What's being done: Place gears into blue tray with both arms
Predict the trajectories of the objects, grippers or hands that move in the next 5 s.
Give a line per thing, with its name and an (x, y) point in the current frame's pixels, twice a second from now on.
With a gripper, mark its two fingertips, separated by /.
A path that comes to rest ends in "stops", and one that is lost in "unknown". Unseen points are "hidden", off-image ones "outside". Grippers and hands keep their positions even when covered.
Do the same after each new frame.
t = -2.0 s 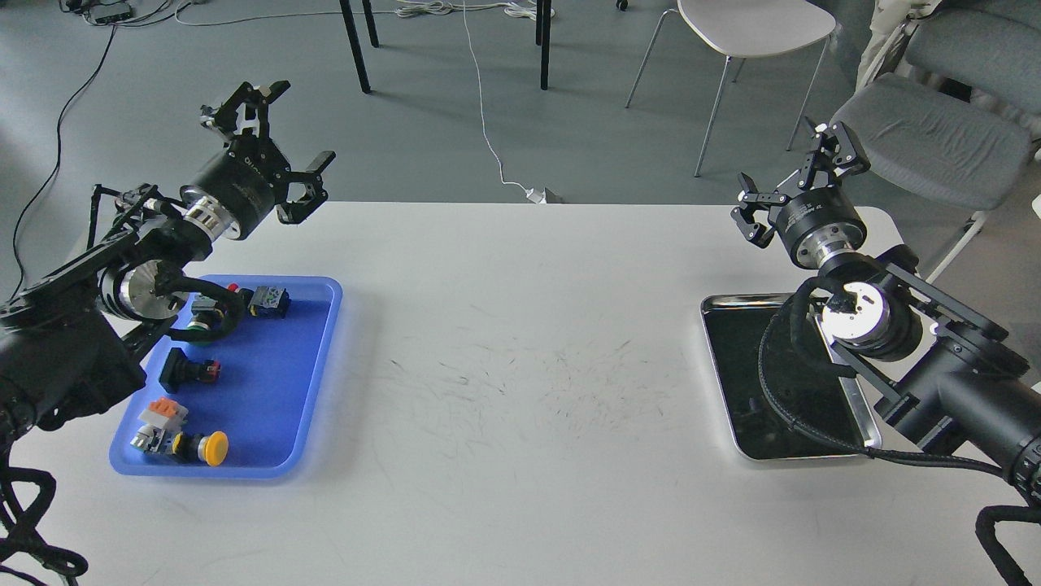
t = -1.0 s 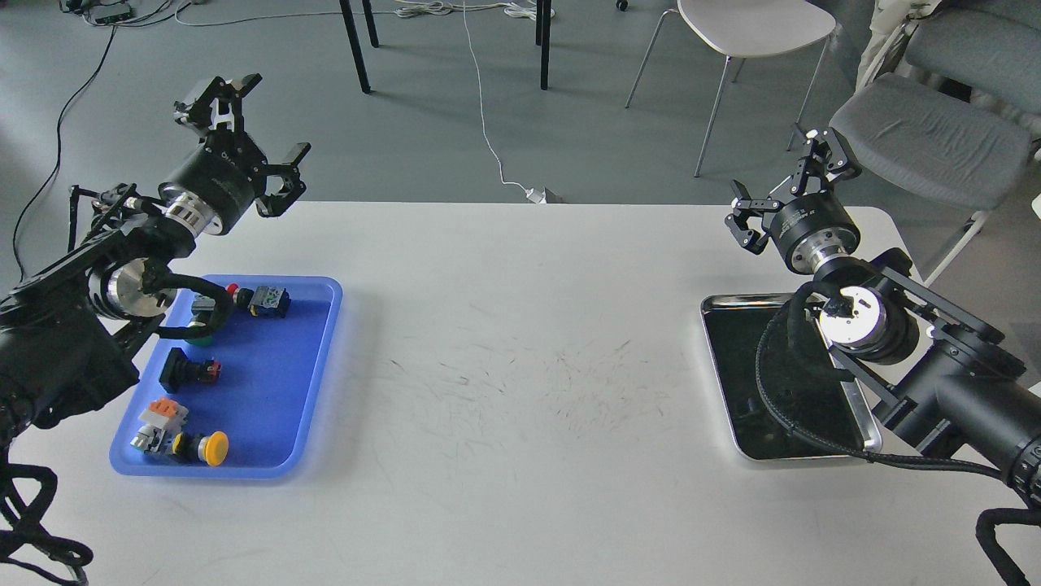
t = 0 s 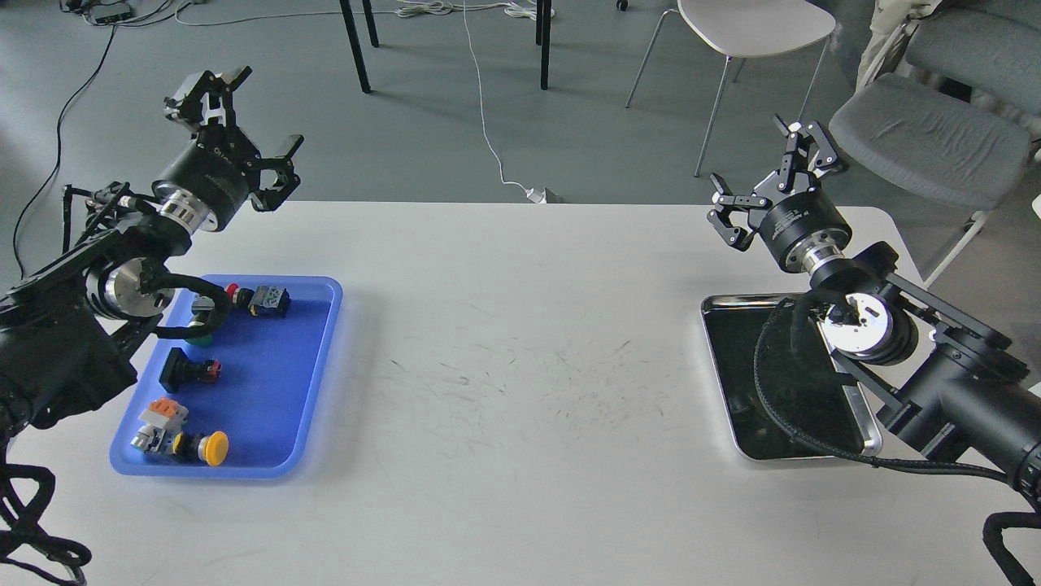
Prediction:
robot's right gripper: (776, 118)/(718, 170) (791, 121)/(734, 173) (789, 126)/(734, 179) (794, 133)/(745, 190) (819, 140)/(799, 206) (807, 177)/(824, 228) (786, 252)/(835, 262) (775, 303)/(826, 277) (759, 356)/(793, 321) (767, 365)/(798, 333) (754, 360)/(779, 332)

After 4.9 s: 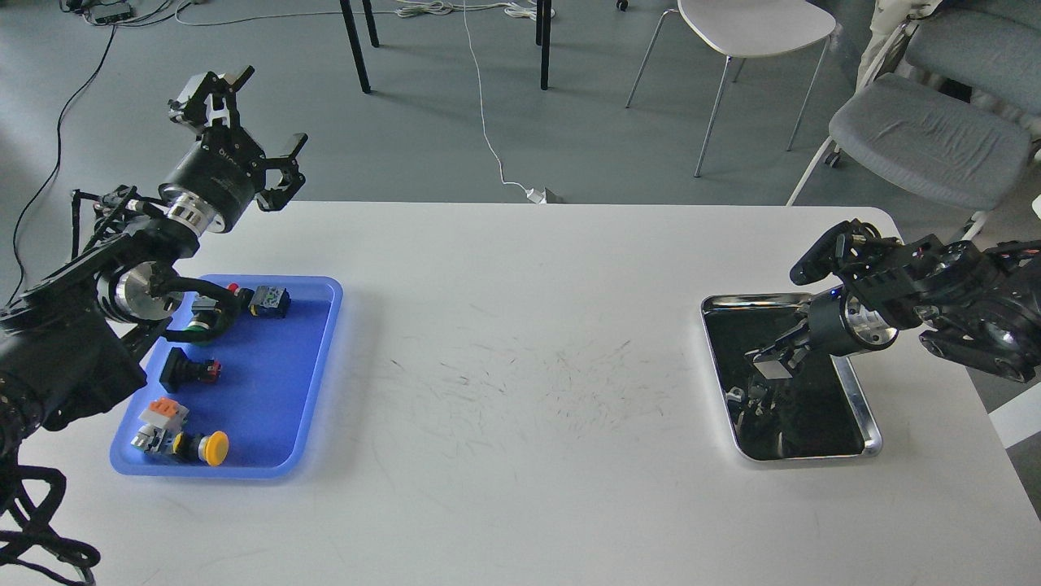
small black gear: (763, 350) (763, 350) (761, 343) (757, 331) (745, 296) (600, 239) (503, 214) (471, 242) (447, 314) (453, 349) (466, 369)
robot's left gripper: (245, 75)/(298, 135) (241, 78)/(294, 137) (240, 79)/(292, 138) (236, 79)/(289, 138) (237, 81)/(289, 140) (216, 75)/(269, 136) (161, 62)/(219, 124) (133, 49)/(195, 114) (113, 37)/(178, 104) (71, 16)/(141, 88) (46, 5)/(120, 79)
robot's right gripper: (753, 360)/(779, 331) (757, 361)/(777, 340) (758, 358)/(771, 343) (763, 356)/(763, 355) (747, 291)/(748, 291) (598, 216)/(598, 215) (504, 209)/(505, 209) (470, 237)/(471, 236) (447, 319)/(448, 318) (458, 379)/(458, 379) (474, 400)/(474, 399)

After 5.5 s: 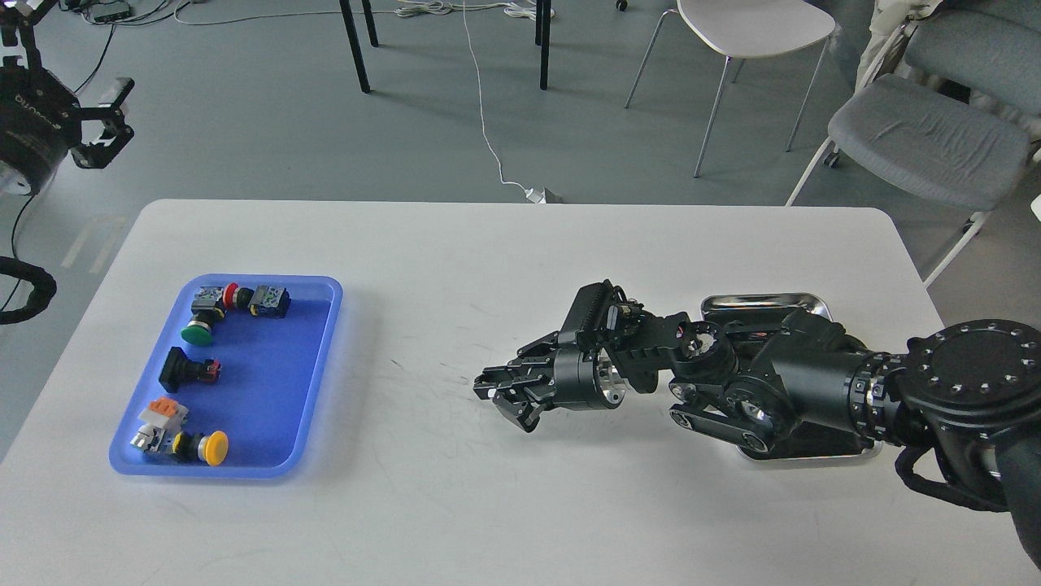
robot's left gripper: (44, 5)/(119, 79) (41, 4)/(116, 79) (72, 33)/(131, 107) (95, 34)/(143, 110) (219, 74)/(238, 143) (321, 150)/(308, 198) (390, 214)/(360, 230) (448, 312)/(411, 291) (455, 302)/(418, 281) (455, 353)/(422, 306) (485, 388)/(457, 340)
robot's right gripper: (479, 399)/(489, 379) (473, 385)/(492, 354) (450, 240)/(486, 229) (571, 26)/(590, 66) outside/(747, 41) (818, 9)/(783, 72) (863, 25)/(820, 87) (880, 63)/(835, 121) (879, 65)/(834, 122) (901, 66)/(853, 123) (941, 94)/(880, 146)

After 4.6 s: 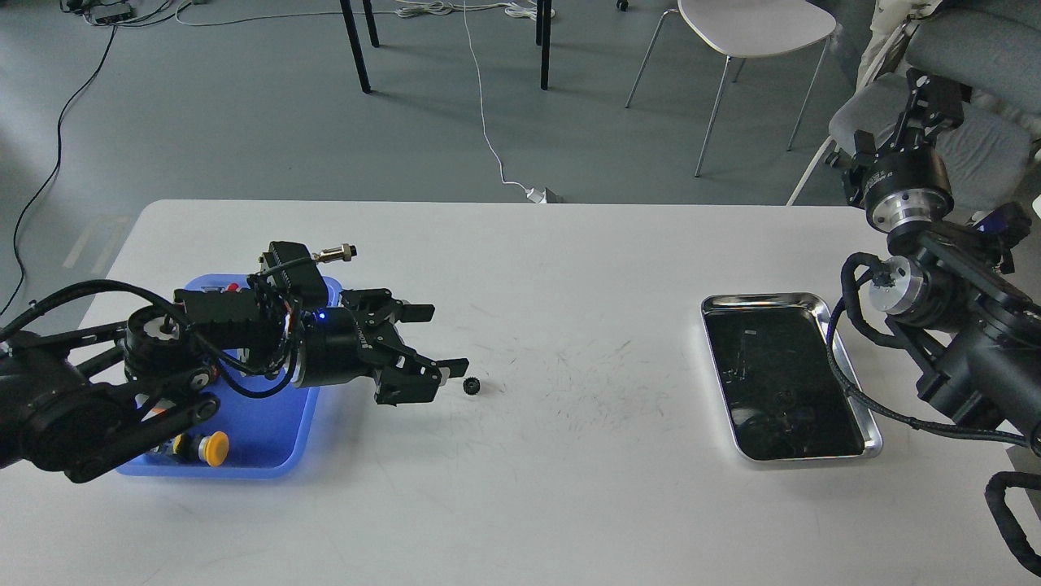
small black gear: (472, 386) (472, 386) (472, 386) (472, 386) (472, 386) (472, 386) (472, 385) (469, 383) (415, 348) (344, 343) (263, 359)
robot's left gripper: (464, 365)/(433, 317) (487, 406)/(463, 356) (491, 401)/(468, 350) (491, 401)/(467, 352) (491, 404)/(471, 361) (494, 402)/(478, 370) (488, 396)/(477, 373) (481, 388)/(477, 381) (446, 367)/(443, 362) (327, 325)/(324, 320) (270, 362)/(267, 357)
robot's right gripper: (914, 71)/(863, 128) (943, 98)/(882, 150) (969, 101)/(902, 151) (950, 114)/(882, 162) (919, 138)/(854, 183) (897, 143)/(835, 189) (898, 141)/(837, 188) (899, 144)/(839, 191) (900, 149)/(840, 196) (897, 152)/(837, 198) (892, 159)/(834, 205)

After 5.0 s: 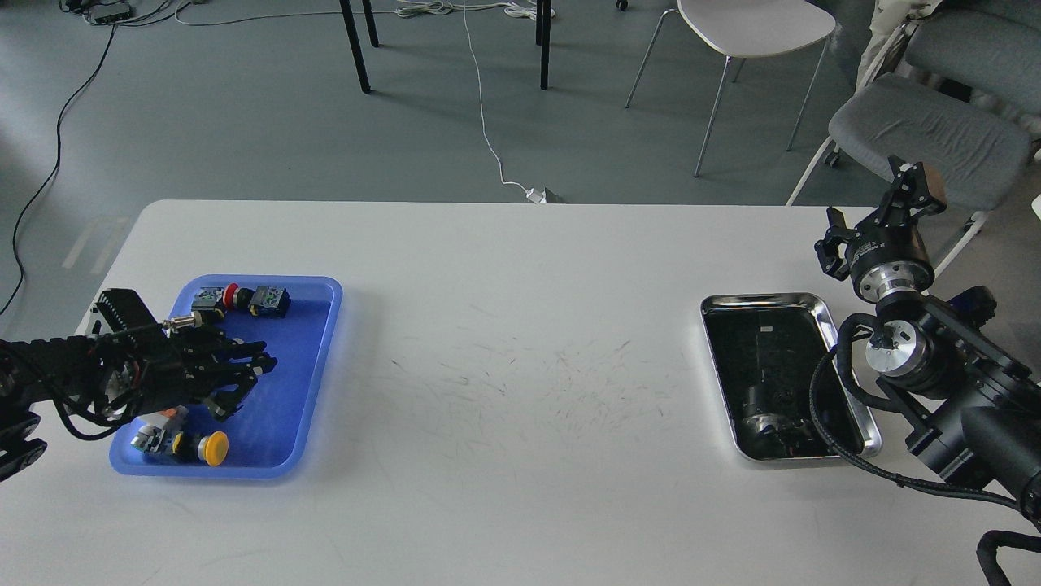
small black gear: (263, 358) (257, 378) (250, 388) (257, 390) stops
robot's left gripper: (270, 361)/(267, 356) (262, 378)/(258, 373) (256, 391)/(251, 383) (269, 393)/(255, 376) (271, 366)/(245, 345) (213, 211)/(170, 214) (179, 115)/(157, 154) (177, 83)/(181, 136) (226, 89)/(243, 147) (244, 93)/(272, 152) (249, 114)/(273, 176)
robot's right gripper: (892, 158)/(834, 205) (888, 159)/(832, 206) (886, 159)/(830, 206) (886, 160)/(830, 208) (881, 161)/(826, 208) (857, 142)/(811, 197) (857, 156)/(827, 218) (819, 196)/(820, 252) (818, 241)/(844, 277) (822, 247)/(851, 281) (815, 234)/(844, 264)

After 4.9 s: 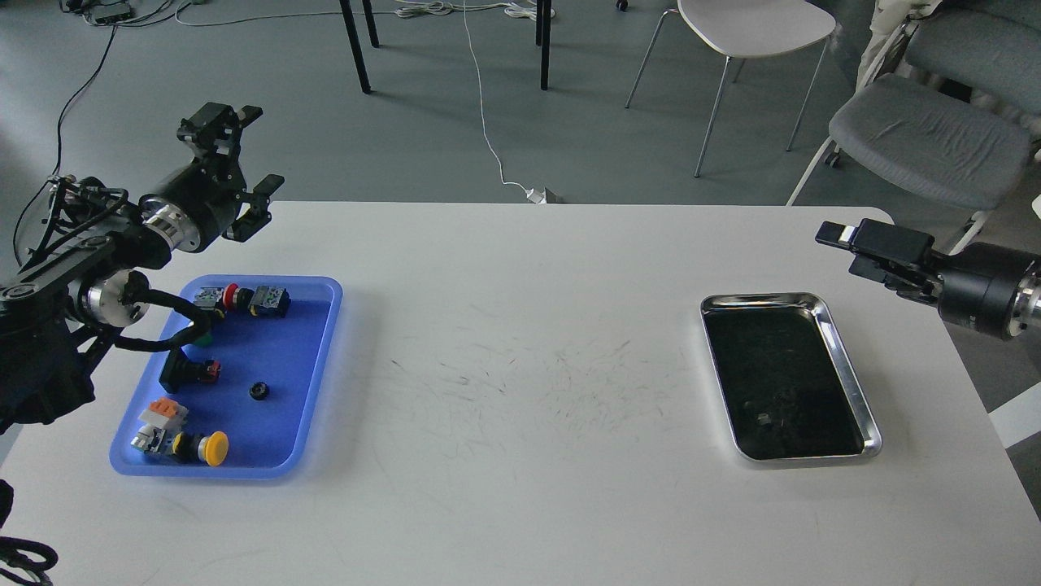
small black gear: (786, 392) (786, 392) (786, 392) (786, 392) (786, 392) (786, 392) (786, 392) (786, 392) (784, 386) (783, 378) (715, 261)
robot's left gripper: (250, 113)/(275, 176) (232, 117)/(256, 180) (231, 119)/(255, 181) (226, 122)/(250, 184) (226, 125)/(250, 186) (226, 128)/(251, 189) (224, 132)/(249, 193) (222, 133)/(247, 194) (223, 137)/(247, 198) stops
robot's right gripper: (819, 233)/(849, 263) (796, 282)/(834, 297) (794, 370)/(839, 353) (776, 385)/(816, 351) (789, 396)/(822, 359) (788, 394)/(814, 362) (785, 407)/(805, 380) (784, 403)/(799, 383) (782, 403)/(791, 390) (790, 394)/(791, 393) (727, 266)/(728, 265)

